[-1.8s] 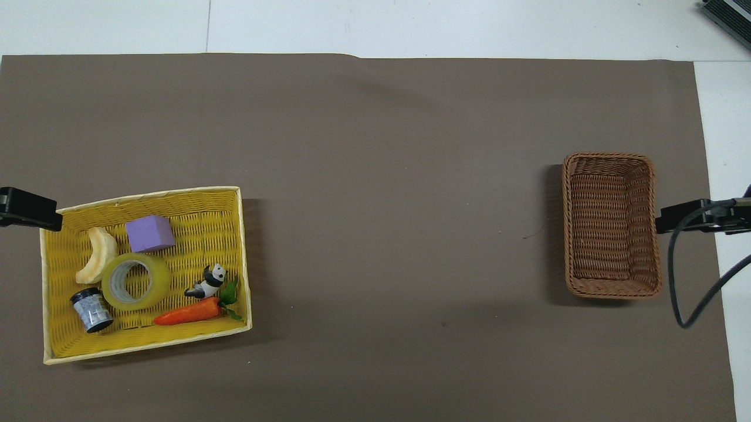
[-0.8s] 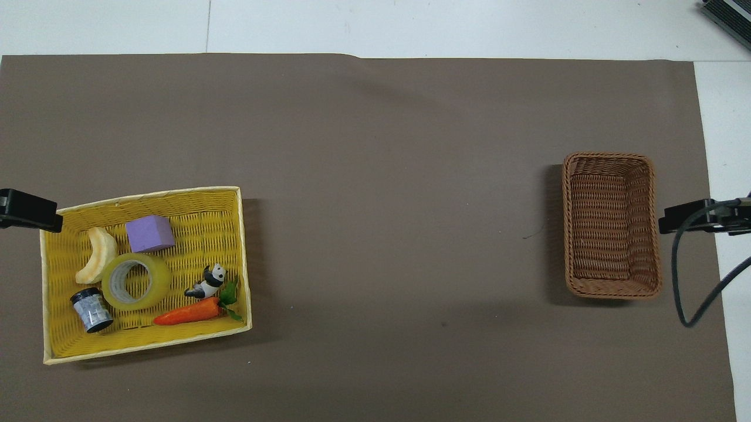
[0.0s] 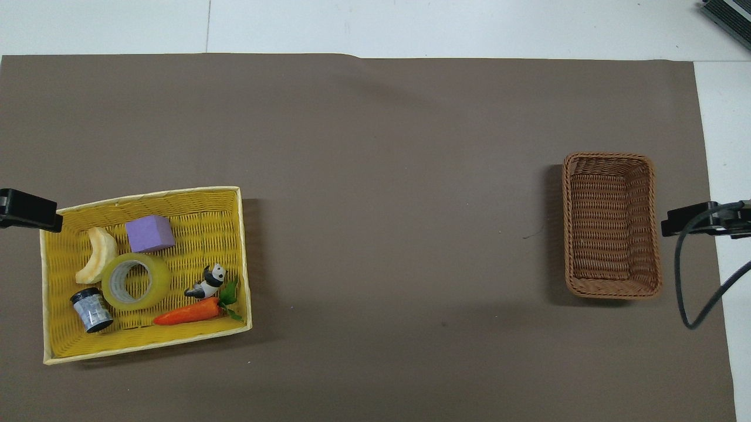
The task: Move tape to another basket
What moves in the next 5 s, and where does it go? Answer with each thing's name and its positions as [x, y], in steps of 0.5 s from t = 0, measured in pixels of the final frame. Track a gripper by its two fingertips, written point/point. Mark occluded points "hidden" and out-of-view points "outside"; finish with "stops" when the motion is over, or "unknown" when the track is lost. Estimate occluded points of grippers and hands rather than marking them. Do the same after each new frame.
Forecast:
yellow tape roll: [136, 281] [136, 281] [136, 281] [136, 281] [136, 281] [136, 281] [138, 281] [142, 290] [128, 287] [95, 270] [71, 244]
robot's left gripper: [54, 223]/outside [54, 222]/outside [68, 236]/[2, 234] [103, 255]/[46, 252] [121, 266]/[70, 261] [135, 283]/[90, 278] [137, 290]/[94, 286] [130, 295]/[117, 295] [116, 293]/[105, 292] [75, 270]/[62, 270] [53, 250]/[38, 252]
robot's right gripper: [735, 231]/[670, 229] [735, 231]/[670, 229] [736, 232]/[672, 229] [737, 232]/[672, 229] [737, 232]/[672, 229] [737, 232]/[672, 229] [737, 232]/[672, 229] [737, 232]/[672, 229] [737, 232]/[672, 229] [737, 232]/[672, 229] [703, 232]/[645, 229]

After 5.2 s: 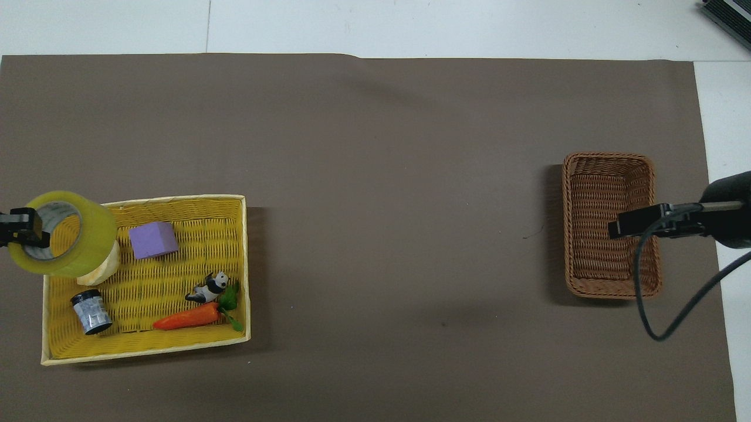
yellow tape roll: [62, 234] [69, 244] [141, 246] [230, 261] [315, 271] [359, 274] [384, 274] [404, 265] [412, 266] [415, 268] [424, 263]
robot's left gripper: [42, 239]/[27, 242] [45, 249]/[29, 250] [119, 249]/[105, 249] [202, 263]/[187, 264] [294, 273]/[282, 274] [342, 279]/[329, 281] [363, 284]/[351, 288] [386, 272]/[374, 277] [391, 272]/[377, 279] [397, 244]/[349, 274] [338, 206]/[291, 234]
robot's right gripper: [674, 231]/[618, 231] [571, 226]/[516, 218] [536, 227]/[482, 217] [482, 250]/[437, 230] [453, 251]/[417, 221] [441, 262]/[404, 234] [440, 273]/[401, 246] [442, 289]/[402, 264] [425, 285]/[409, 276] [426, 283]/[423, 281] [430, 278]/[430, 278]

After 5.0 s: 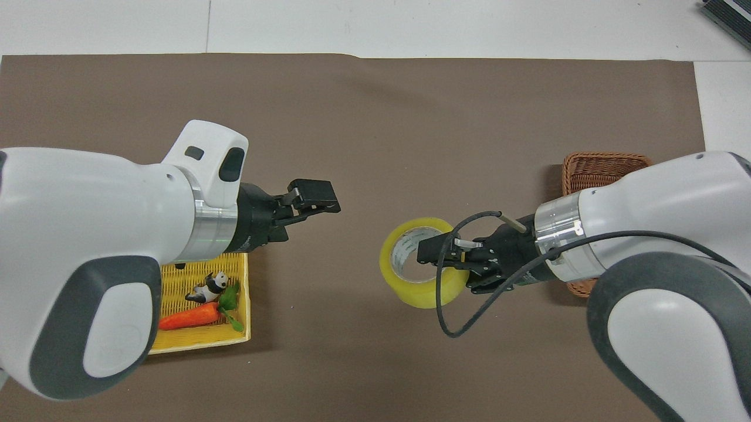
yellow tape roll: [425, 263] [528, 243] [626, 217] [646, 201] [626, 205] [616, 212] [612, 215] stops
robot's left gripper: [333, 204]/[286, 231] [245, 194]/[191, 209] [158, 197]/[98, 201] [109, 222]/[49, 222] [73, 219]/[5, 219] [54, 223]/outside stops
robot's right gripper: [432, 277]/[432, 277] [529, 259]/[529, 259] [633, 231]/[633, 231] [643, 204]/[643, 204] [619, 204]/[619, 204] [616, 218]/[616, 218] [615, 218]/[615, 218] [609, 220]/[605, 221] [628, 218]/[604, 220] [664, 203]/[632, 214] [668, 181]/[630, 198]

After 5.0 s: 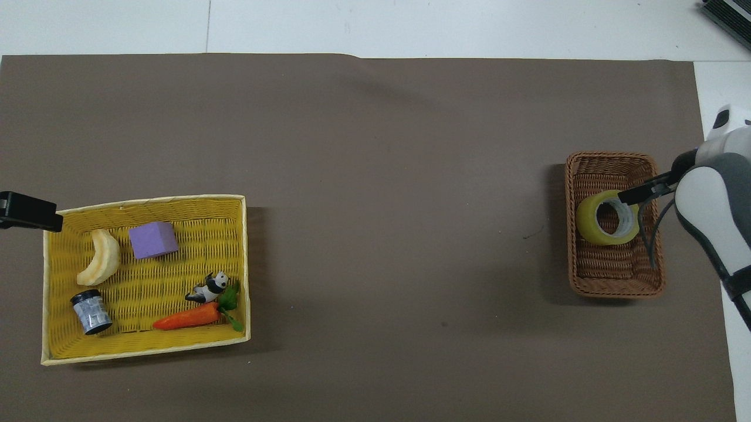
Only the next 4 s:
robot's right gripper: [665, 181]/[627, 197] [621, 193]/[576, 199] [655, 198]/[601, 200] [739, 212]/[672, 214] outside/[696, 227] outside/[690, 230] stops

